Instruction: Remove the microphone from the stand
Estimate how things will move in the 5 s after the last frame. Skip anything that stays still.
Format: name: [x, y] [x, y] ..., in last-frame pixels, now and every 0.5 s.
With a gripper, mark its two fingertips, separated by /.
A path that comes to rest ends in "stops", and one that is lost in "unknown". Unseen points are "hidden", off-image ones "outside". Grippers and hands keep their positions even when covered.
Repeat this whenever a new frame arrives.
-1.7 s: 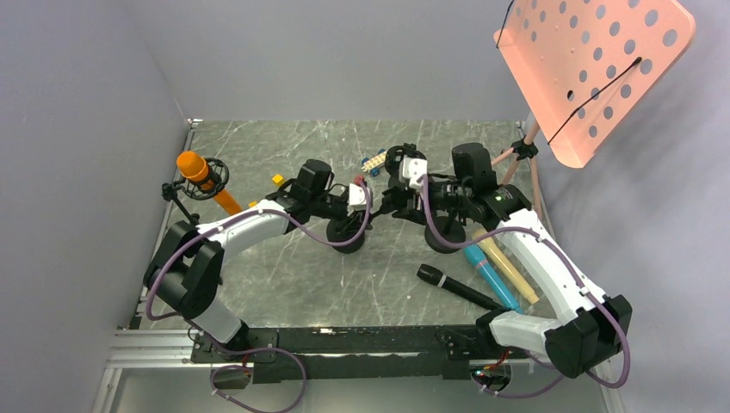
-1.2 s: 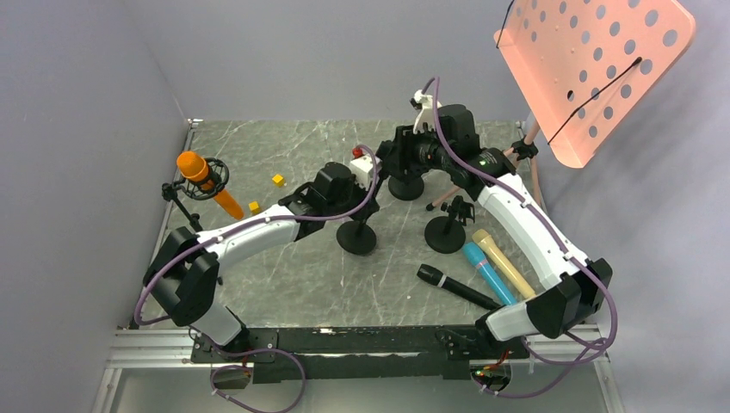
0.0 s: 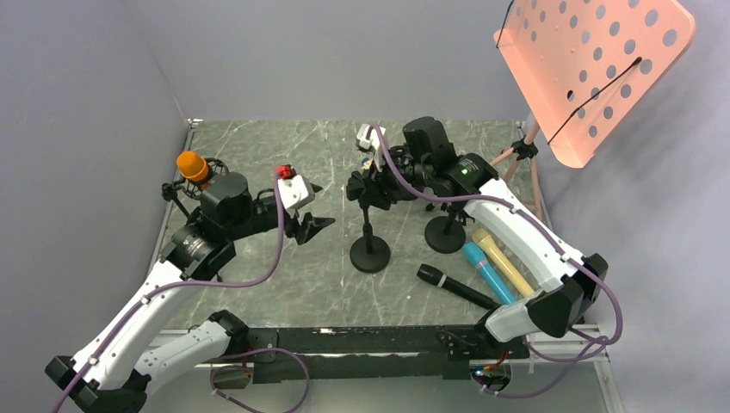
black round-base clip stand: [367, 229] [366, 225] [366, 224] [367, 224] [368, 229] [367, 228] [364, 201] [361, 173] [361, 167] stops
robot's left gripper: [321, 189]/[334, 218] [324, 174]/[338, 201] [334, 144]/[352, 160] [347, 162]/[362, 174] [346, 179]/[360, 191] [326, 196]/[344, 210] [310, 204]/[327, 222] [317, 206]/[330, 230] [318, 206]/[328, 232] [202, 112]/[251, 141] [117, 158]/[173, 151]
robot's right gripper: [360, 200]/[365, 186] [361, 204]/[364, 188] [360, 198]/[364, 183] [362, 199]/[366, 184] [367, 214]/[371, 200] [364, 215]/[369, 201] [347, 171]/[354, 159] [349, 152]/[358, 141] [336, 138]/[354, 115] [291, 159]/[300, 127] [220, 185]/[225, 149]

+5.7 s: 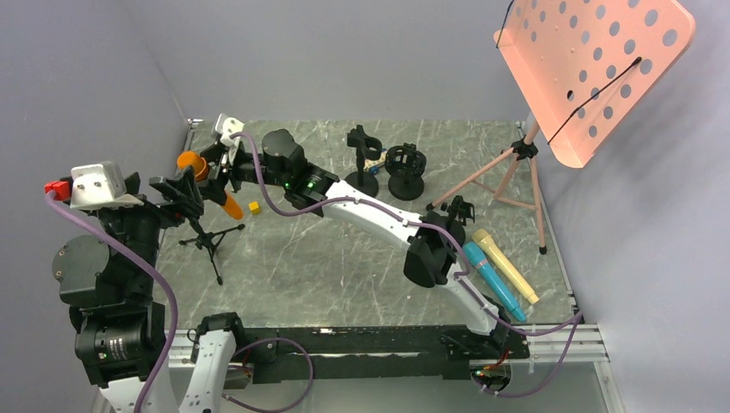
orange microphone: [209, 184] [212, 183] [236, 187] [276, 193] [322, 201] [344, 202] [347, 200] [347, 200] [347, 199] [348, 198] [345, 191]
black tripod stand with shock mount: [202, 213] [203, 213] [218, 215] [261, 222] [307, 230] [324, 229] stops
robot's left gripper: [138, 172]/[189, 164] [141, 172]/[191, 164] [134, 161]/[189, 157] [169, 156]/[217, 161] [238, 182]/[268, 211] [286, 198]/[297, 233] [304, 176]/[313, 215] [329, 166]/[337, 202] [341, 168]/[348, 199] [346, 172]/[350, 192] [346, 166]/[349, 187]
robot's right gripper: [189, 187]/[200, 156] [192, 178]/[200, 160] [218, 182]/[226, 164] [250, 178]/[258, 159] [307, 199]/[314, 179] [323, 206]/[332, 172] [349, 195]/[360, 156] [369, 213]/[378, 174] [350, 204]/[357, 167] [345, 205]/[351, 174] [342, 203]/[347, 176]

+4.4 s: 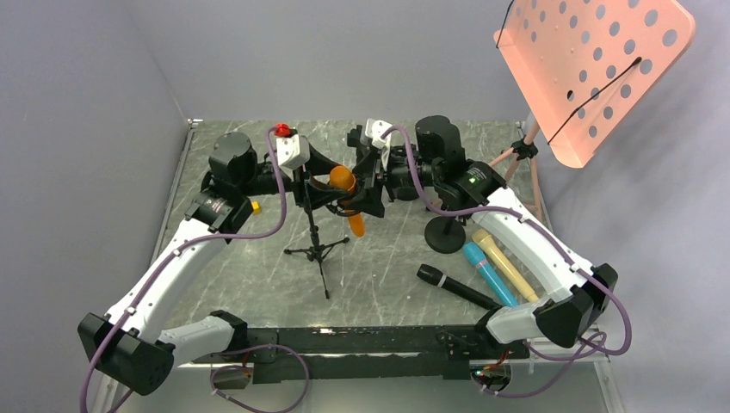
orange microphone: [348, 199] [346, 195] [338, 161] [327, 163] [316, 172] [309, 174] [318, 157] [352, 140] [402, 124] [455, 122] [511, 207]
robot's left gripper: [346, 171]/[349, 192] [346, 168]/[349, 189] [339, 132]/[342, 160] [324, 106]/[328, 139] [293, 136]/[301, 170] [312, 140]/[318, 169] [320, 123]/[327, 150] [321, 101]/[330, 125] [312, 96]/[328, 135] [279, 104]/[302, 148] [274, 99]/[295, 135]
robot's right gripper: [345, 205]/[351, 173] [342, 203]/[347, 176] [341, 203]/[346, 176] [340, 203]/[346, 174] [344, 186]/[353, 147] [329, 169]/[330, 130] [327, 178]/[325, 144] [318, 162]/[318, 137] [316, 150]/[318, 136] [447, 126]/[459, 115] [500, 218]/[513, 213]

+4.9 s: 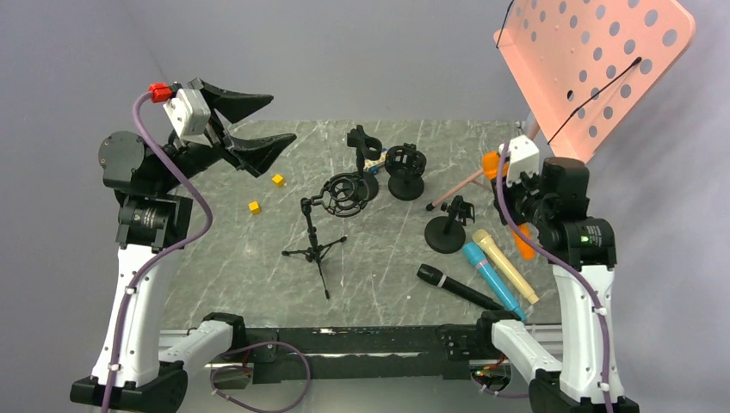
orange microphone: [510, 203] [519, 224] [524, 242] [516, 242] [514, 249] [513, 258] stops
black tripod stand with shock mount: [327, 224] [327, 224] [327, 224] [327, 224] [327, 224] [327, 224] [327, 224] [327, 224] [322, 222] [315, 219] [312, 222]
robot's left gripper: [272, 98]/[294, 133] [269, 98]/[291, 139] [275, 95]/[298, 135] [267, 109]/[292, 149] [274, 101]/[298, 135] [272, 112]/[297, 149] [280, 184]/[297, 218] [296, 199]/[308, 228] [301, 197]/[314, 219] [289, 182]/[303, 204] [277, 177]/[297, 206]
robot's right gripper: [497, 202]/[510, 196] [525, 250]/[538, 246] [519, 250]/[529, 244] [508, 246]/[517, 241] [504, 263]/[515, 255] [507, 256]/[525, 244] [496, 228]/[520, 205] [408, 214]/[411, 179] [363, 212]/[363, 178] [356, 211]/[352, 182] [361, 202]/[360, 173]

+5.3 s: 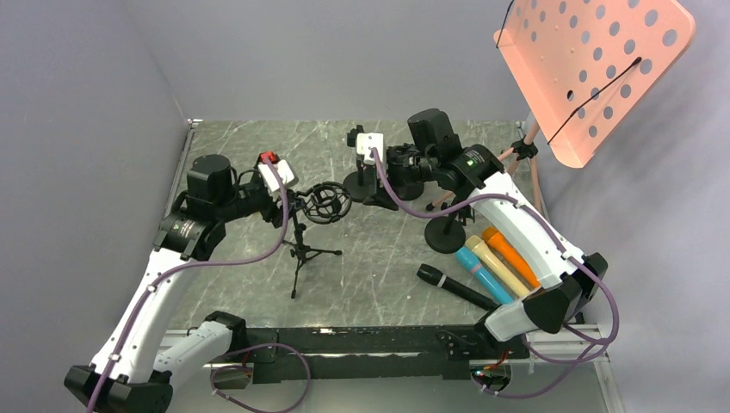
black tripod stand with shock mount: [311, 226] [313, 231] [315, 236] [318, 238] [322, 234] [325, 231] [325, 227] [323, 220] [322, 215] [318, 219] [317, 213]
robot's left gripper: [292, 178]/[306, 203] [299, 199]/[303, 211] [312, 207]/[312, 221] [317, 205]/[316, 219] [319, 201]/[319, 215] [320, 200]/[320, 214] [303, 181]/[307, 194] [292, 176]/[298, 188] [299, 181]/[304, 192] [299, 184]/[303, 195] [296, 178]/[302, 189]
robot's right gripper: [363, 202]/[365, 174] [362, 200]/[368, 179] [336, 205]/[342, 200] [321, 221]/[326, 220] [321, 223]/[323, 224] [321, 221]/[322, 222] [324, 218]/[324, 218] [324, 218]/[324, 214] [329, 231]/[327, 214] [345, 185]/[345, 165] [331, 209]/[332, 207]

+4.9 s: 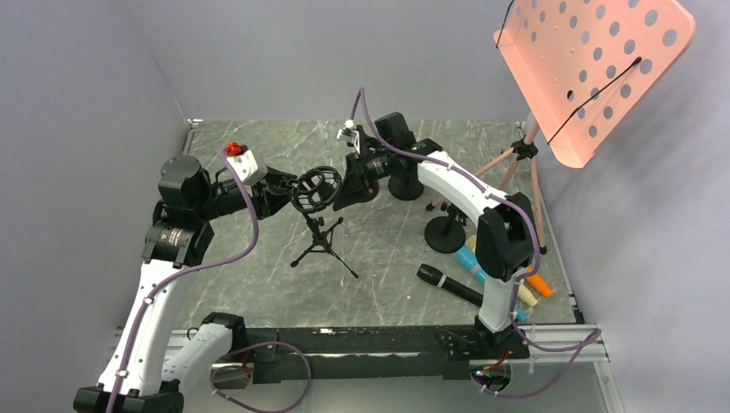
black tripod stand with shock mount: [317, 213] [318, 209] [317, 205] [316, 204] [316, 204] [314, 200] [314, 197] [311, 197] [303, 191] [295, 189] [290, 188]
robot's left gripper: [297, 179]/[302, 190] [296, 175]/[302, 186] [296, 172]/[302, 182] [295, 169]/[301, 180] [295, 170]/[302, 180] [294, 169]/[301, 179] [286, 160]/[293, 167] [291, 162]/[297, 167] [282, 154]/[290, 159] [269, 157]/[278, 160] [262, 161]/[271, 162]
robot's right gripper: [332, 208]/[333, 205] [323, 214]/[324, 215] [320, 214]/[321, 214] [319, 213]/[320, 213] [319, 213]/[319, 213] [317, 212]/[317, 212] [322, 204]/[320, 197] [337, 228]/[330, 203] [332, 178]/[338, 144] [316, 202]/[324, 188] [297, 214]/[304, 204]

